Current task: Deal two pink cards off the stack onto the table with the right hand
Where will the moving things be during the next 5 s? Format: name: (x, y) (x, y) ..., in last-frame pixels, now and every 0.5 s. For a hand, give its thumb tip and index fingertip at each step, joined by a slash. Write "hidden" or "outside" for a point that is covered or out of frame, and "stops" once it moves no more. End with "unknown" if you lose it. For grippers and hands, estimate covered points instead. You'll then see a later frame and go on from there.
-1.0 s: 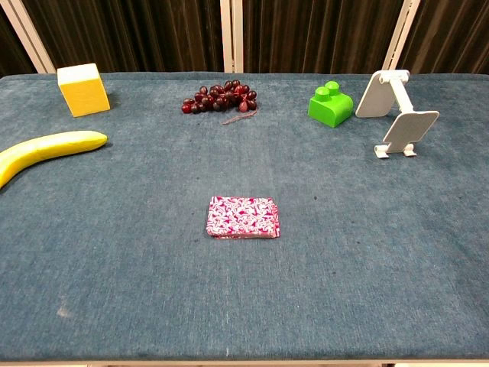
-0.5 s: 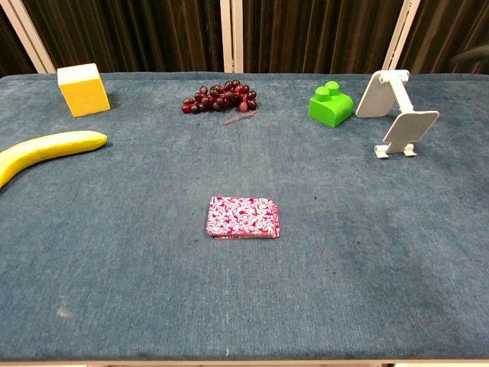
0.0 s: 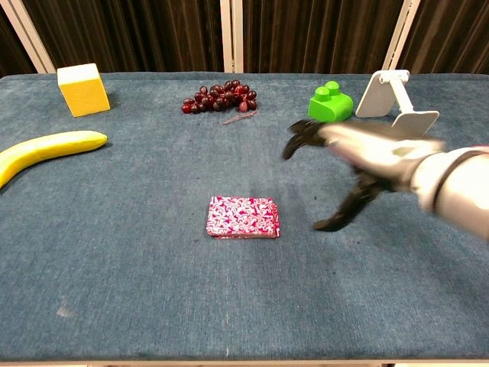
pink patterned card: (241, 216) (241, 216) (241, 216) (242, 217) (245, 202) (276, 173) (293, 171) stops
right hand: (316, 226)/(286, 157) (256, 239)/(236, 184) (248, 239)/(232, 192) (244, 239)/(231, 200) (249, 224)/(236, 184) (282, 193)/(268, 156) (296, 187)/(283, 156) (291, 191)/(270, 150) (262, 238)/(238, 191) (256, 239)/(235, 198) (254, 238)/(235, 200)

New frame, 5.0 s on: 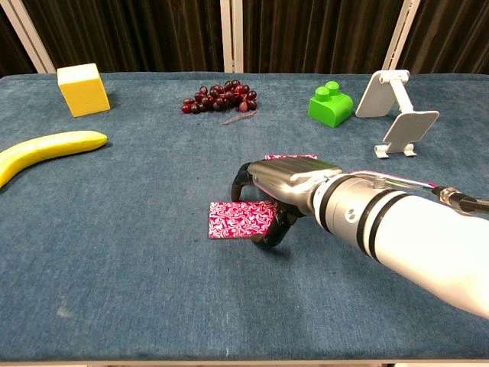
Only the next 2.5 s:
pink patterned card: (244, 219) (244, 220) (261, 206) (339, 199) (364, 228) (364, 228)
right hand: (254, 238)/(235, 200) (253, 240)/(235, 203) (272, 225)/(252, 187) (355, 217)/(327, 176) (399, 233)/(360, 181) (443, 181)/(403, 106)

